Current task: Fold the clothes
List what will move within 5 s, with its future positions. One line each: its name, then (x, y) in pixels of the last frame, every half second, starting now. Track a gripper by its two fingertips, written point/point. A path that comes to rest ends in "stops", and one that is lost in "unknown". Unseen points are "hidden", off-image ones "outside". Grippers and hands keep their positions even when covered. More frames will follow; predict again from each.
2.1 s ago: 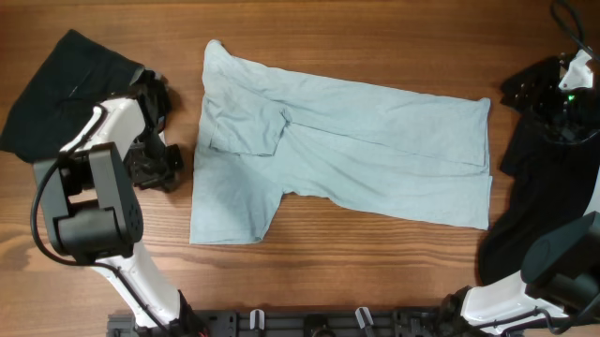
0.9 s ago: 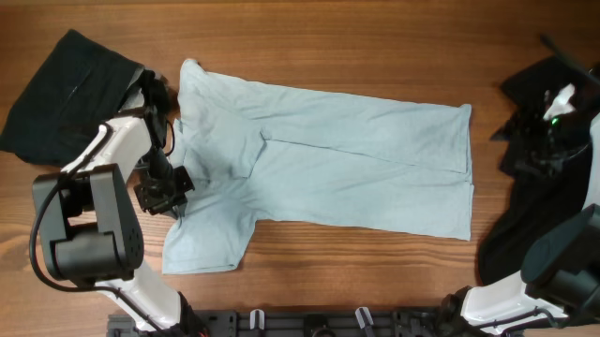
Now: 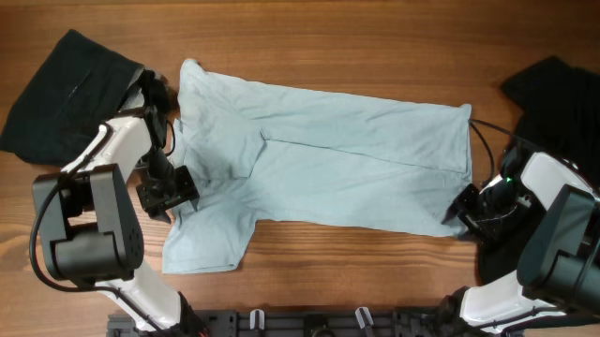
light blue t-shirt: (302, 166) (300, 162) (300, 162) (300, 162) (300, 161) (301, 159) (306, 147) (314, 129) (316, 127) stops
robot's left gripper: (173, 221)/(196, 211) (170, 233)/(203, 219) (189, 220)/(210, 212) (190, 218)/(217, 204) (203, 256)/(220, 241) (217, 240)/(218, 240) (192, 173)/(192, 173) (194, 112)/(194, 112) (211, 102)/(215, 100) (203, 132)/(215, 128) (190, 135)/(209, 128)
robot's right gripper: (445, 225)/(456, 236) (453, 200)/(453, 201) (451, 194)/(451, 194) (451, 192)/(452, 192) (451, 192)/(452, 192) (452, 188)/(453, 189) (450, 188)/(450, 189) (458, 153)/(458, 154) (465, 128)/(467, 132) (454, 144)/(468, 161) (460, 131)/(485, 146)

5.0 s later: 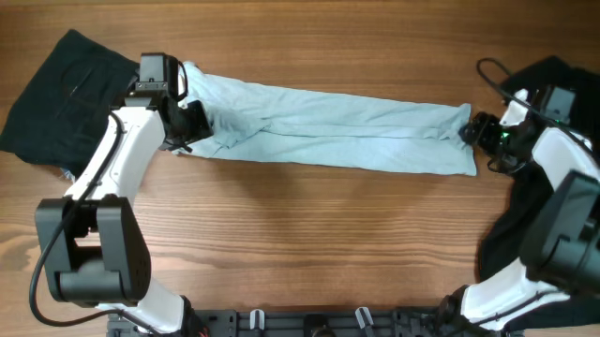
light blue t-shirt: (318, 124) (318, 125) (382, 124) (357, 125) (352, 125) stops
robot's left gripper: (190, 135)/(209, 128) (188, 133)/(214, 123) (189, 134)/(220, 122) (192, 133)/(223, 121) (200, 132)/(227, 121) (204, 131)/(227, 122) stops
robot's right gripper: (460, 131)/(485, 146) (446, 141)/(447, 141) (514, 92)/(515, 92) (395, 103)/(401, 104) (394, 112)/(407, 114) (375, 125)/(385, 126) (374, 128)/(382, 129) (417, 104)/(417, 104) (370, 96)/(398, 97) (409, 122)/(412, 122) (346, 142)/(348, 142)

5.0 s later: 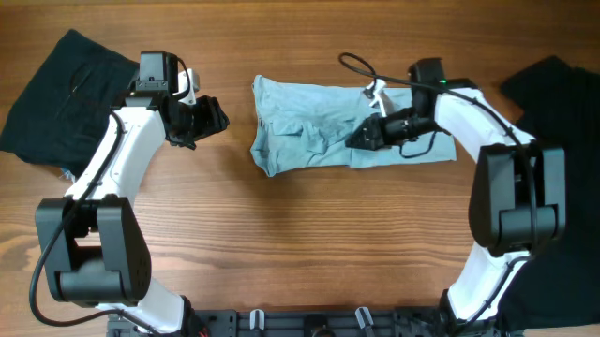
light blue t-shirt: (352, 125) (351, 125) (349, 124) (349, 124) (341, 124) (300, 122) (260, 120) (263, 121) (265, 122) (270, 120) (275, 121)
robot's left gripper: (205, 130)/(227, 121) (205, 130)/(227, 121) (204, 133)/(240, 119) (239, 138)/(274, 129) (275, 130)/(295, 125) (250, 145)/(250, 144) (246, 82)/(247, 82) (246, 91)/(271, 91) (262, 107)/(262, 107) (282, 101)/(303, 99) (221, 109)/(256, 103)
robot's right gripper: (346, 142)/(348, 142) (365, 117)/(386, 122) (360, 94)/(386, 104) (363, 100)/(385, 97) (363, 108)/(386, 105) (365, 107)/(388, 104) (367, 101)/(391, 98) (368, 99)/(393, 98) stops

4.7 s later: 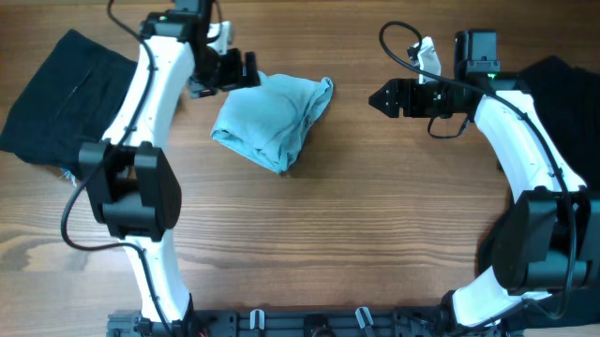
light blue t-shirt: (272, 119) (278, 123) (225, 89) (132, 66) (75, 85) stops
robot's left gripper: (223, 90)/(262, 83) (237, 116)/(255, 113) (242, 79)/(243, 78) (57, 65)/(57, 64) (1, 122)/(25, 84) (52, 68)/(116, 58) (11, 132)/(104, 121) outside/(73, 190) outside/(71, 195) stops
robot's right gripper: (371, 100)/(395, 101) (371, 102)/(396, 103) (374, 102)/(400, 103) (374, 106)/(400, 108) (374, 106)/(400, 108) (407, 40)/(451, 34) (451, 87)/(516, 69) (449, 87)/(499, 95) (505, 73)/(566, 92) (468, 160)/(516, 174) (475, 161)/(481, 178)

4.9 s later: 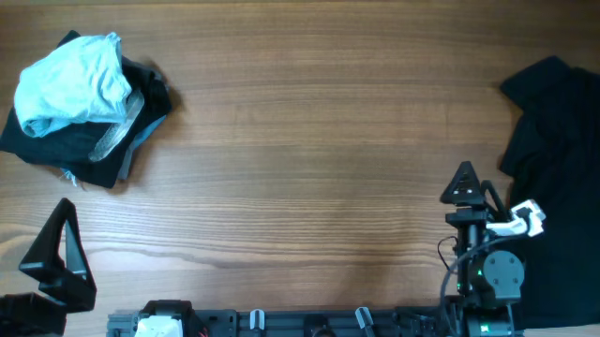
robot's left gripper: outside/(71, 195) outside/(71, 195) outside/(71, 195) outside/(71, 195) outside/(71, 195) outside/(71, 195) outside/(71, 195) outside/(71, 195) outside/(66, 159) (108, 154)/(174, 157) (152, 173)/(203, 177)
robot's right gripper: (467, 162)/(485, 180) (499, 164)/(458, 176) (486, 162)/(457, 179) (439, 168)/(484, 175) (438, 168)/(486, 174) (444, 165)/(506, 161) (432, 171)/(481, 170) stops

